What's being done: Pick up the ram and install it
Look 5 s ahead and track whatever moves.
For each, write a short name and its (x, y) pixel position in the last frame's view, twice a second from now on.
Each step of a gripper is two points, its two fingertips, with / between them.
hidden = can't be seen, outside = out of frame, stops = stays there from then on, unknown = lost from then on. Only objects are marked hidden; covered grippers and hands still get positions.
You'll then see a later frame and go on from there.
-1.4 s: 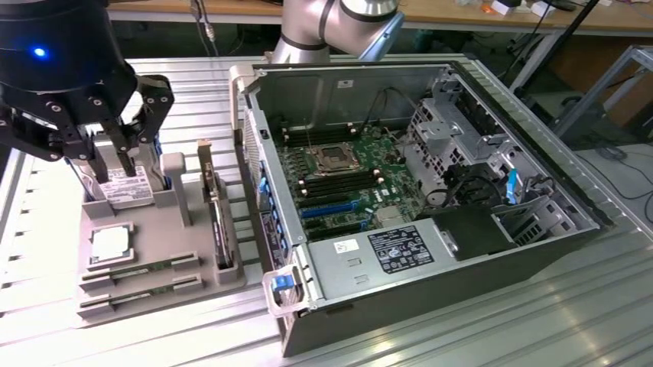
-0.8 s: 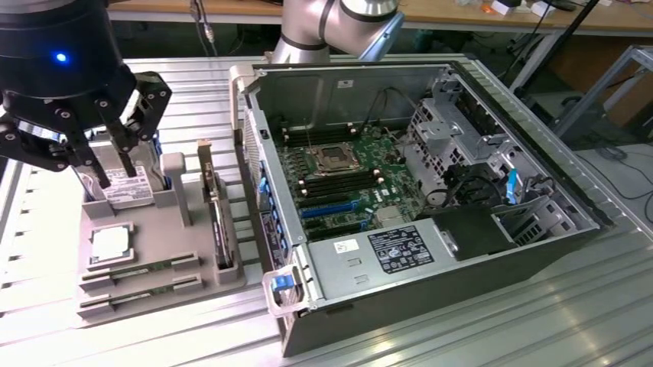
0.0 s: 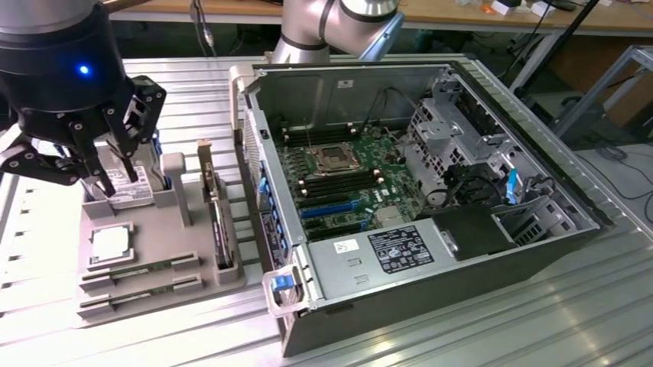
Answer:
gripper: (129, 177)/(111, 189) (130, 182)/(113, 195) (130, 188)/(116, 202) (130, 194)/(119, 208) (130, 200)/(122, 215) (130, 206)/(125, 222) (131, 213)/(129, 228) (132, 224)/(132, 239) (133, 247)/(134, 262) (133, 271)/(135, 287) (135, 280)/(138, 296)

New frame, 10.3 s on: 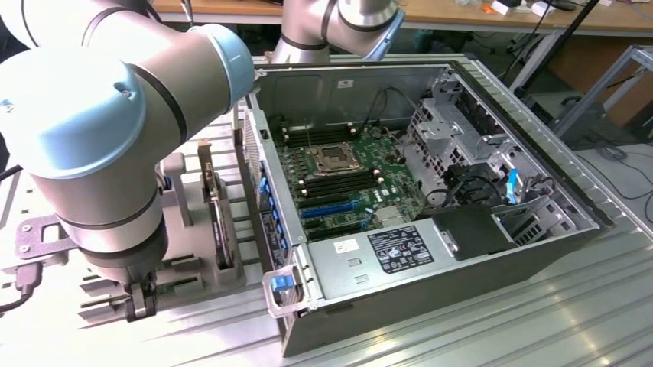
green RAM stick: (141, 294) (138, 288) (132, 281) (124, 272) (115, 256) (104, 238) (92, 218) (105, 212) (140, 209) (177, 204) (210, 199)
gripper: (146, 292)/(147, 295) (143, 287)/(143, 290) (138, 279)/(138, 282) (132, 268)/(132, 272) (126, 256)/(125, 260) (113, 235)/(113, 239) (103, 217)/(102, 222) (119, 209)/(119, 213) (157, 204)/(157, 208) (189, 199)/(189, 203) (219, 195)/(219, 198)

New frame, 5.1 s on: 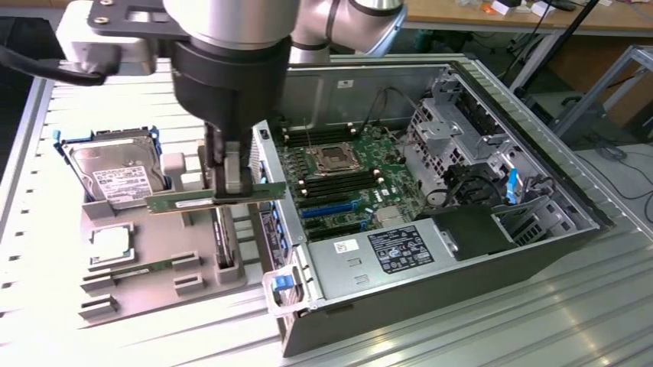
green RAM stick: (216, 198) (251, 188) (280, 174) (303, 154) (331, 142) (351, 130) (367, 117) stops
gripper: (224, 194)/(224, 198) (264, 187)/(265, 191) (283, 174)/(284, 178) (303, 153)/(303, 156) (331, 143)/(332, 145) (359, 133)/(360, 135) (371, 117)/(372, 119) stops

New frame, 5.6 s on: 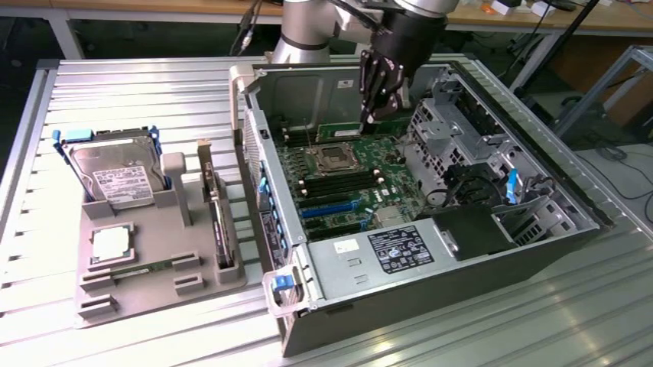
green RAM stick: (362, 129) (360, 134) (357, 138) (355, 143) (354, 148) (353, 154) (351, 158) (350, 163) (350, 168) (349, 171) (348, 174)
gripper: (364, 127)/(365, 130) (362, 135)/(363, 137) (360, 144)/(361, 146) (357, 145)/(357, 147) (355, 146)/(356, 148) (353, 152)/(354, 154) (351, 157)/(352, 159) (350, 162)/(351, 164) (351, 167)/(352, 169) stops

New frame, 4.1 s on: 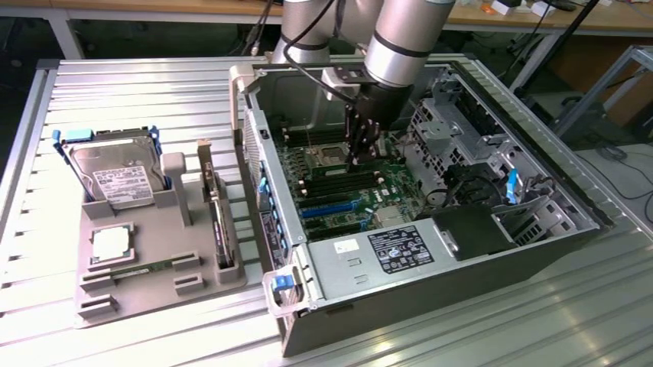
green RAM stick: (350, 169) (349, 172) (348, 175) (347, 177) (346, 178) (346, 179) stops
gripper: (351, 167)/(352, 169) (350, 169)/(351, 171) (349, 172)/(350, 174) (349, 174)/(350, 176) (348, 175)/(349, 177) (348, 177)/(349, 179) stops

